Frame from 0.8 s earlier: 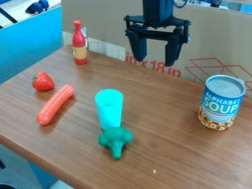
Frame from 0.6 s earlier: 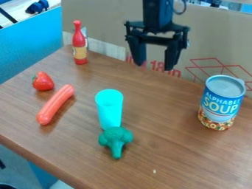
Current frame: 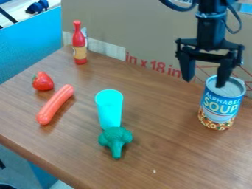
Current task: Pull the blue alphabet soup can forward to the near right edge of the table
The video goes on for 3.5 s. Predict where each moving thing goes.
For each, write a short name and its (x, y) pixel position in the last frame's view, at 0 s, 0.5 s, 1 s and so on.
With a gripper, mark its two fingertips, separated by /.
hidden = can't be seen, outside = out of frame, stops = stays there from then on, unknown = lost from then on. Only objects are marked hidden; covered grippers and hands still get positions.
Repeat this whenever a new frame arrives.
blue alphabet soup can: (221, 103) (221, 103) (217, 106) (213, 108) (210, 110) (209, 134) (207, 162) (202, 174)
black robot gripper: (188, 81)/(219, 87) (198, 76)/(226, 83) (192, 79)/(220, 88) (186, 83)/(213, 93) (180, 86)/(206, 98) (175, 109)/(204, 122) (168, 134)/(200, 152) (154, 120)/(188, 138)

